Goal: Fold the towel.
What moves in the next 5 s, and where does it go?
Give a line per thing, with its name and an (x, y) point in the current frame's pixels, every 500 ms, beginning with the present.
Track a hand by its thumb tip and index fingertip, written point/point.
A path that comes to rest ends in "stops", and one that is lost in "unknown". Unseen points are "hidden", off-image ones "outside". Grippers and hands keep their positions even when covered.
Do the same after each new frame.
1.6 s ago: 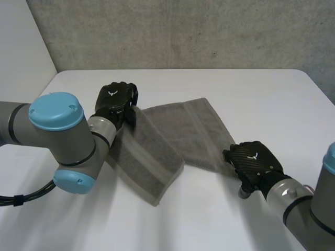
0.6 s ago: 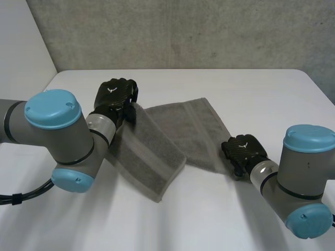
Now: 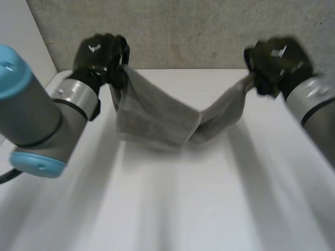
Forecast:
gray towel: (172, 116) (165, 135) (156, 149) (150, 146) (150, 147) (154, 144) (162, 137) (151, 99) (152, 108) (157, 37) (157, 131)
left hand: (121, 86)/(125, 66) (105, 110)/(109, 93) (91, 127)/(96, 105) (113, 143)/(120, 100) (135, 158)/(143, 116) (127, 149)/(132, 117) (104, 132)/(107, 113) (75, 81)/(82, 61) (86, 118)/(96, 103) outside (95, 157)/(115, 129)
right hand: (263, 92)/(251, 72) (243, 110)/(232, 95) (225, 123)/(215, 112) (222, 126)/(213, 113) (223, 135)/(214, 123) (226, 131)/(217, 119) (232, 119)/(223, 106) (271, 70)/(259, 53) (251, 111)/(238, 99) outside (239, 145)/(225, 130)

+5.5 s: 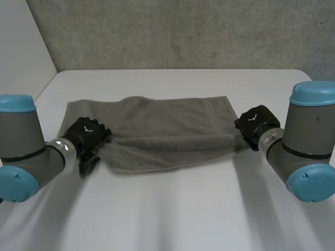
gray towel: (156, 133) (153, 137) (151, 138) (151, 137) (151, 137) (152, 136) (152, 135) (157, 129) (171, 97) (166, 55) (170, 79)
left hand: (83, 174)/(109, 135) (80, 177)/(93, 148) (61, 165)/(69, 141) (70, 181)/(81, 164) (76, 178)/(87, 162) (82, 177)/(93, 159) (83, 170)/(93, 153) (68, 141)/(77, 126) (38, 79)/(48, 61) (48, 24)/(58, 18) (58, 63)/(67, 55)
right hand: (254, 149)/(241, 133) (254, 154)/(241, 139) (252, 157)/(240, 141) (253, 158)/(240, 142) (252, 160)/(240, 145) (252, 164)/(239, 148) (252, 163)/(240, 147) (267, 145)/(253, 128) (310, 78)/(294, 60) (280, 30)/(272, 17) (270, 77)/(259, 65)

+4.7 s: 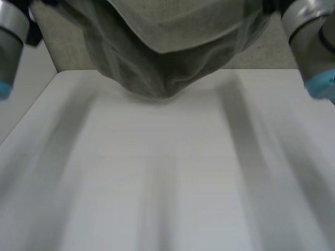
gray towel: (164, 39) (173, 106) (179, 134) (179, 137) (178, 139) (178, 139) (177, 138) (176, 134) (173, 140) (169, 153) (169, 147)
left hand: (52, 3)/(62, 0) (62, 103)/(70, 91) (66, 135)/(74, 120) (63, 123)/(71, 111) (63, 119)/(70, 108) (64, 121)/(71, 110) (65, 122)/(72, 111) (60, 121)/(67, 109) (47, 126)/(57, 112) (51, 131)/(62, 117) (76, 117)/(81, 105)
right hand: (269, 10)/(263, 0) (270, 122)/(257, 108) (265, 156)/(247, 128) (267, 178)/(241, 141) (268, 201)/(240, 164) (266, 200)/(241, 165) (265, 189)/(244, 160) (273, 175)/(254, 150) (290, 166)/(266, 145) (287, 160)/(263, 146) (269, 141)/(255, 129)

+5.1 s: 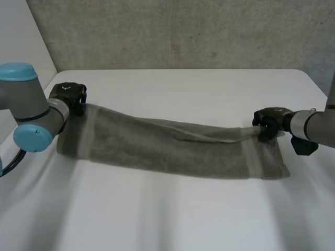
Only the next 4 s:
gray towel: (170, 145) (174, 144) (174, 144) (174, 144) (221, 145) (196, 149) (186, 150) (191, 150) (176, 148)
left hand: (80, 113)/(83, 102) (98, 125)/(103, 86) (96, 131)/(102, 87) (95, 136)/(103, 89) (93, 134)/(101, 87) (96, 136)/(104, 87) (100, 138)/(109, 91) (104, 141)/(114, 93) (106, 127)/(111, 76)
right hand: (268, 137)/(255, 125) (271, 145)/(263, 111) (274, 168)/(260, 131) (276, 178)/(261, 152) outside (162, 150)/(146, 129) (220, 168)/(200, 142) (243, 157)/(227, 134) (166, 178)/(149, 159)

